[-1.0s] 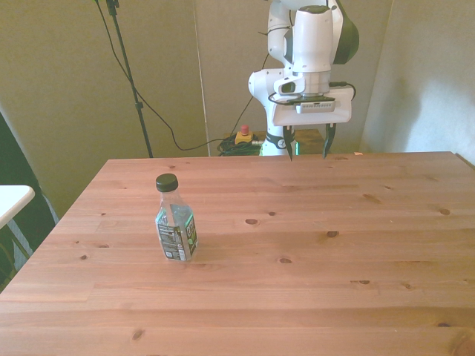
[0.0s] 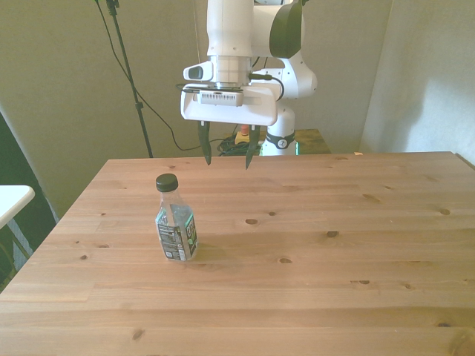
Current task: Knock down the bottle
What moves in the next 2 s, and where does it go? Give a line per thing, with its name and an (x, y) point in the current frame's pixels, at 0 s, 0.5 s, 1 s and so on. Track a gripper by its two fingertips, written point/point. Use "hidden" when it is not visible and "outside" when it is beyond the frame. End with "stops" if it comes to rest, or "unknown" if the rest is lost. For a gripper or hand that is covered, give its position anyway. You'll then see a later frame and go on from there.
robot gripper: (209, 165)/(246, 169) (193, 171)/(229, 177) (172, 182)/(194, 188) (171, 184)/(182, 187) (169, 185)/(172, 186)

